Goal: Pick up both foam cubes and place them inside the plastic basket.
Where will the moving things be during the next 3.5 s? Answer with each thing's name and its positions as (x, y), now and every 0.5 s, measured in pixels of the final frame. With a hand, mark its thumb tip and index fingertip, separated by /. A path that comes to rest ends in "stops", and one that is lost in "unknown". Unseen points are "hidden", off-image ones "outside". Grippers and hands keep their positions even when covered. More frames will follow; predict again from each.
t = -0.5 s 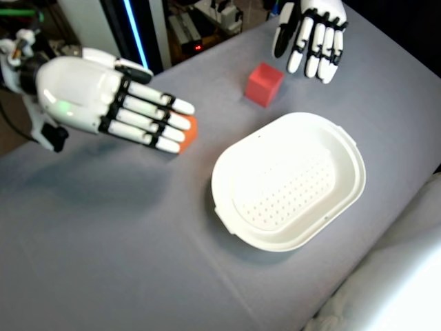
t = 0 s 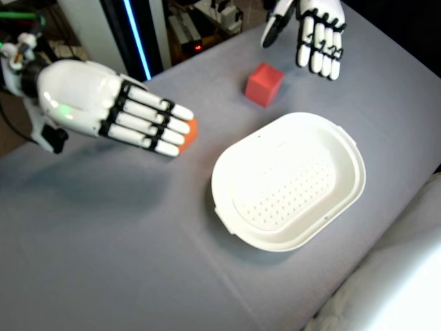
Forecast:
orange foam cube: (178, 132) (176, 128) (175, 124) (181, 116) (230, 134) (279, 154) (300, 169) (302, 172)
red foam cube: (264, 84) (264, 82) (263, 80) (271, 76) (306, 103) (318, 137) (325, 149) (327, 150)
left robot hand: (149, 94)/(192, 116) (152, 102)/(192, 124) (156, 110)/(192, 131) (163, 109)/(199, 133) (211, 128)/(252, 155) (246, 134)/(295, 174) (238, 107)/(295, 148) (204, 54)/(250, 68)
right robot hand: (265, 46)/(301, 66) (260, 55)/(284, 76) (255, 63)/(266, 86) (260, 64)/(264, 89) (289, 98)/(303, 119) (288, 114)/(334, 148) (293, 89)/(356, 117) (316, 38)/(388, 29)

